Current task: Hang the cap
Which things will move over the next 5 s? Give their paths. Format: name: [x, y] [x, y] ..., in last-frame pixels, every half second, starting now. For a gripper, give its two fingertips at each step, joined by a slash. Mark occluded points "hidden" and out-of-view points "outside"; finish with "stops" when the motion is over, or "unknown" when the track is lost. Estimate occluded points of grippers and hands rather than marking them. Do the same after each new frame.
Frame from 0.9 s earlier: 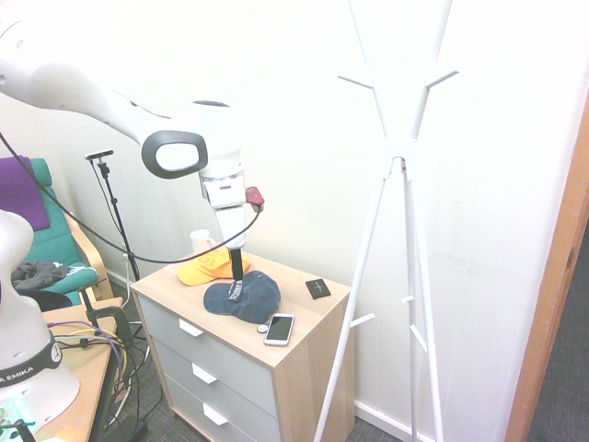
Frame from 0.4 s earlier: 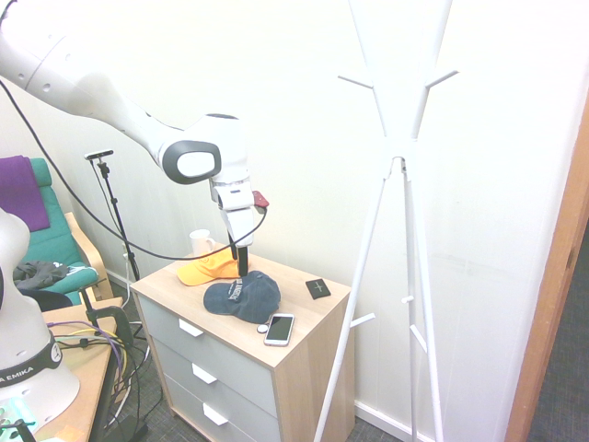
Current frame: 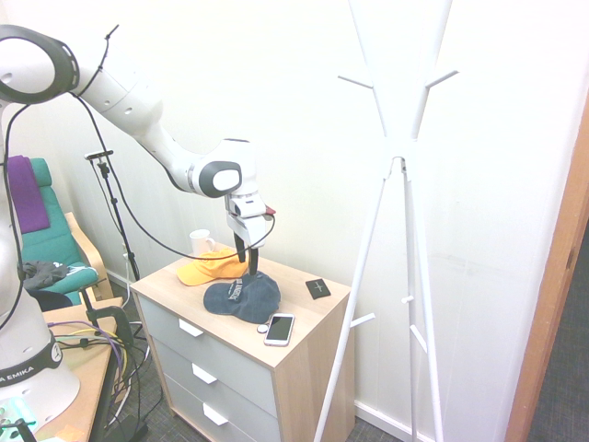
blue baseball cap: [245, 297] [245, 297] [245, 298] [247, 299] [252, 299] [270, 281] [287, 224] [302, 142] [318, 61] [348, 99] [359, 118]
gripper: [254, 269]/[243, 258] [266, 279]/[252, 271] [271, 285]/[257, 278] [273, 285]/[259, 278] [269, 283]/[265, 280] [268, 258]/[267, 258] [284, 203]/[283, 204] [298, 97]/[297, 99] [305, 15]/[305, 17] [348, 66]/[348, 68] [350, 74]/[349, 78]

